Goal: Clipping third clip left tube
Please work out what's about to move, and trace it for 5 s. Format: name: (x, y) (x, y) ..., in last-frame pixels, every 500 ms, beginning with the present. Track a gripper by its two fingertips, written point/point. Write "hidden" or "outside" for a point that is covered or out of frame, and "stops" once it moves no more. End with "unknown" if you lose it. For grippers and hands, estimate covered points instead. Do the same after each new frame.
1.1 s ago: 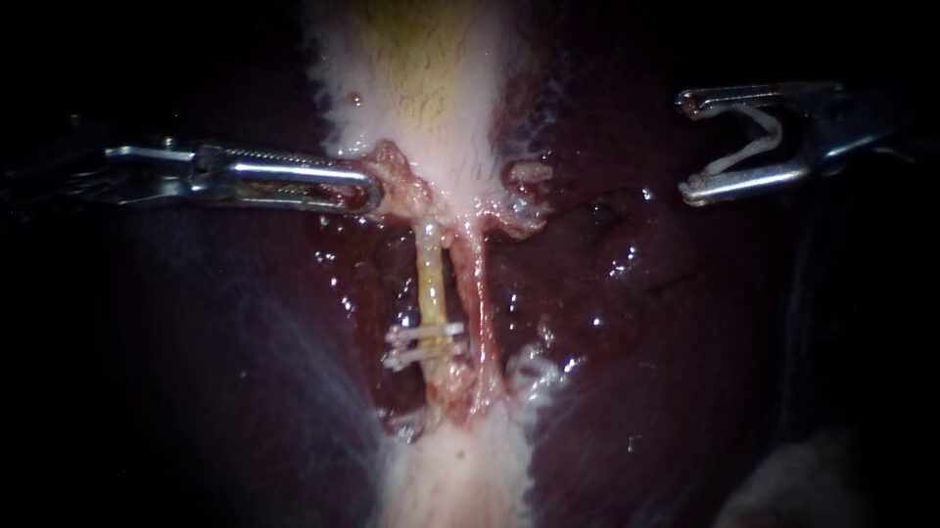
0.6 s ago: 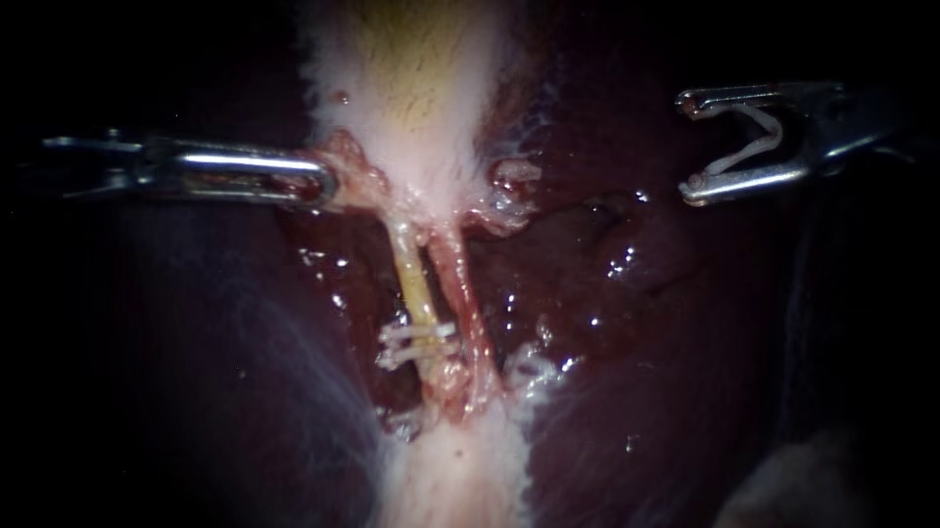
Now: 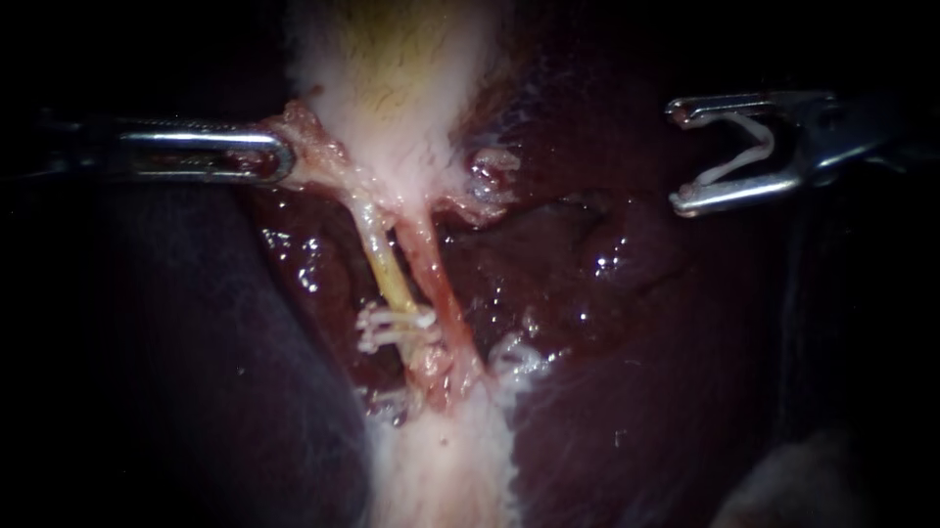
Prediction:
white plastic clip: (734, 148) (627, 238) (523, 301) (451, 276) (434, 263) (406, 254) (387, 249) (383, 249) (379, 247) (374, 242) (374, 238)
left gripper: (292, 150)/(288, 170) (297, 151)/(292, 172) (300, 154)/(295, 175) (301, 155)/(297, 176) stops
right gripper: (668, 110)/(673, 204) (561, 204)/(566, 298) (464, 270)/(468, 358) (401, 248)/(389, 334) (395, 232)/(373, 319) (372, 223)/(350, 302) (339, 221)/(325, 292) (330, 223)/(319, 293) (322, 232)/(315, 282) (316, 240)/(311, 260) (316, 235)/(311, 255)

